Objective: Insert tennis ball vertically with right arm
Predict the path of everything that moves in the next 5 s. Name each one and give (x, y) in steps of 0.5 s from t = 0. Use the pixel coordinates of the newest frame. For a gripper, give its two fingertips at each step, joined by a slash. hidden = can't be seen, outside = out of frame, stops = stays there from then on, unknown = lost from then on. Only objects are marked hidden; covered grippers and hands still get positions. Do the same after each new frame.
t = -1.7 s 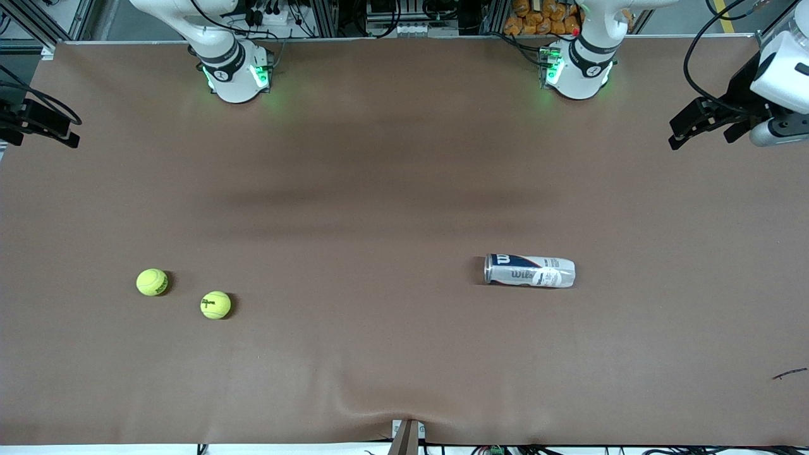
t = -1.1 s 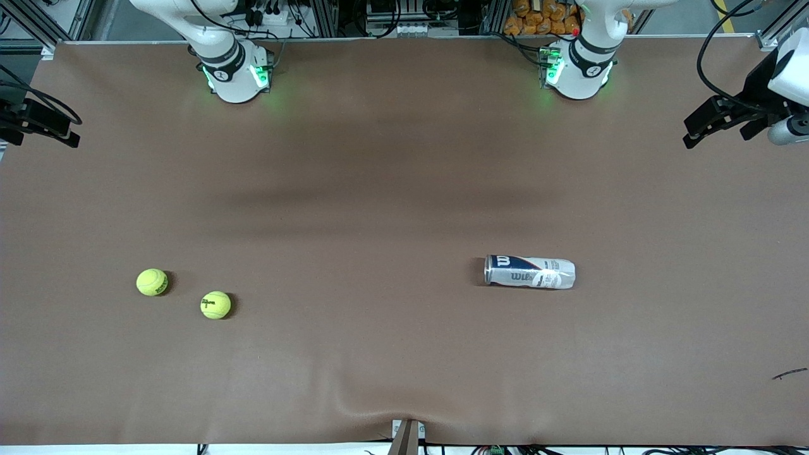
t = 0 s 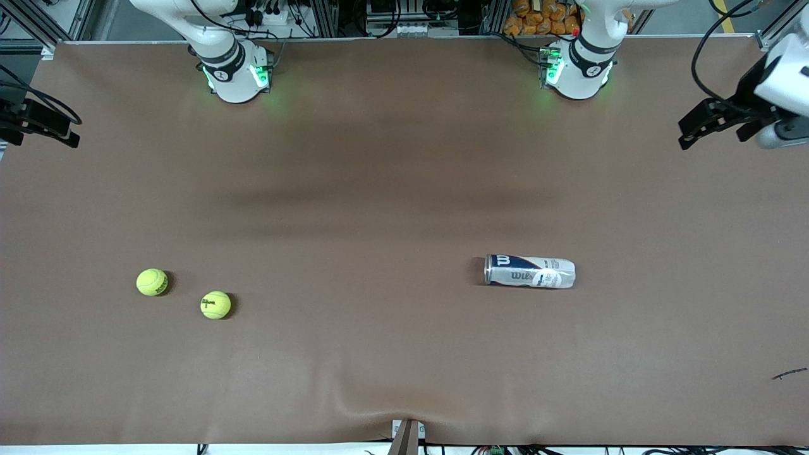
robot's left gripper: (680, 148)/(733, 141) (615, 165)/(667, 169) (542, 183)/(585, 197) (514, 201)/(544, 222) (517, 217)/(534, 245) (527, 237)/(538, 268) (528, 245)/(533, 278) (525, 250)/(528, 282) (525, 254)/(526, 286) (528, 261)/(527, 291) (529, 267)/(527, 290)
robot's right gripper: (25, 141)/(76, 143) (28, 144)/(79, 145) (65, 166)/(111, 166) (125, 214)/(165, 211) (103, 258)/(143, 245) (142, 291)/(176, 270) (192, 319)/(220, 291) (200, 321)/(224, 292) (208, 318)/(230, 289) stops

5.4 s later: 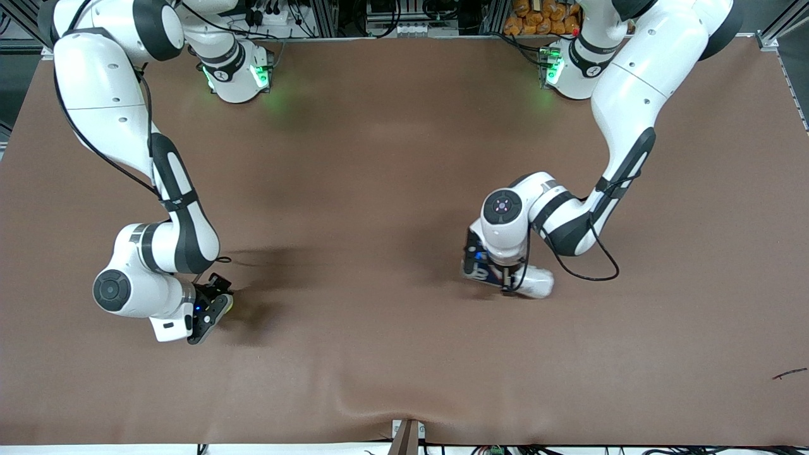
yellow tennis ball: (217, 305) (222, 305) (220, 299) (260, 275) (302, 250) (338, 230) (349, 228) (355, 230) (363, 240) (373, 257) (375, 257)
white and blue tennis ball can: (508, 274) (408, 263) (378, 260) (374, 256) (371, 252) stops
robot's left gripper: (508, 269)/(507, 291) (405, 263)/(409, 286) (366, 263)/(377, 286) (356, 253)/(368, 275) (355, 248)/(367, 270) (355, 248)/(367, 270) (355, 248)/(367, 270) (355, 248)/(368, 270) (355, 247)/(369, 271) (356, 247)/(370, 272) (359, 243)/(375, 273)
robot's right gripper: (212, 314)/(228, 292) (217, 315)/(232, 296) (213, 308)/(232, 292) (237, 285)/(257, 282) (294, 257)/(313, 268) (334, 222)/(353, 239) (344, 221)/(363, 237) (341, 222)/(366, 242) (324, 230)/(351, 253) (238, 265)/(268, 280) (170, 280)/(203, 279)

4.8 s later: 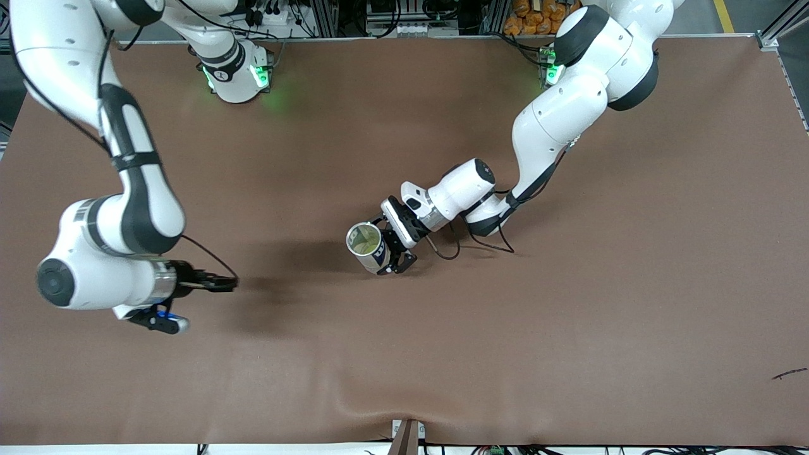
yellow tennis ball: hidden (152, 282) (152, 282) (153, 282) (152, 282) (168, 283) (232, 271) (302, 244) (354, 237) (370, 238) (370, 242)
robot's right gripper: (204, 274)/(236, 281) (149, 280)/(182, 274) (128, 282)/(161, 272) (132, 285)/(164, 275) (137, 284)/(160, 275) (153, 284)/(173, 276) (226, 270)/(245, 268) (293, 235)/(314, 241) (342, 230)/(363, 241) (360, 231)/(380, 242) (350, 230)/(379, 247)

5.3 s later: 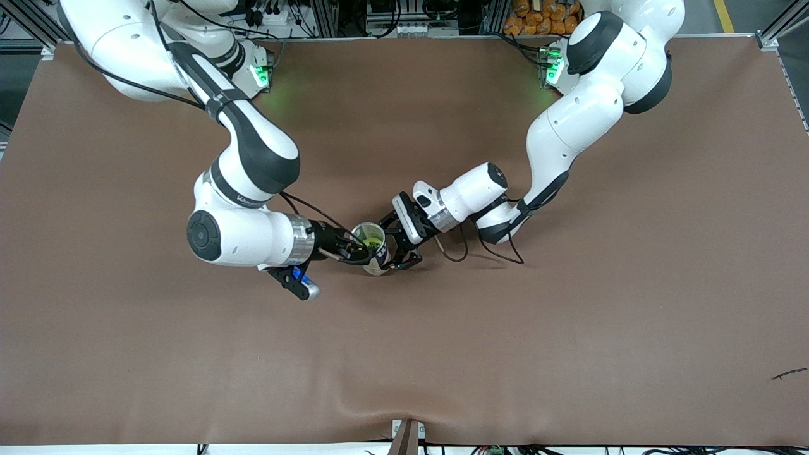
robot's left gripper: (368, 244)/(379, 269) (368, 244)/(379, 269) (369, 240)/(381, 269) (376, 238)/(388, 267) (387, 239)/(398, 267) (411, 257)/(426, 285) (445, 287)/(469, 312) (461, 310)/(488, 330) (490, 336)/(522, 350) (502, 342)/(535, 353) (536, 316)/(576, 323)
robot's right gripper: (345, 233)/(374, 251) (278, 255)/(311, 265) (183, 255)/(223, 255) (68, 210)/(114, 208) (36, 163)/(85, 161) (33, 150)/(83, 149) (18, 146)/(70, 146) (10, 147)/(63, 147) stops

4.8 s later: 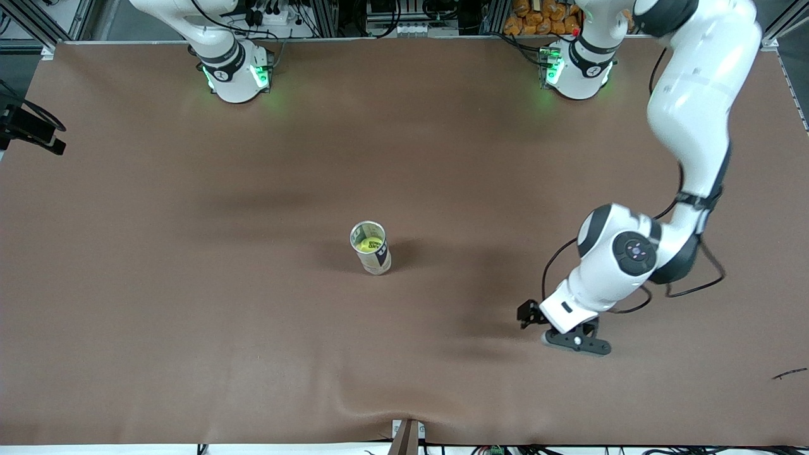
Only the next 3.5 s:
robot's left gripper: (521, 329)/(559, 337) (582, 290)/(629, 295) (645, 240)/(700, 240) (707, 186)/(768, 177) (709, 175)/(768, 166) (720, 166)/(778, 160) (711, 162)/(769, 158) (696, 140)/(751, 138)

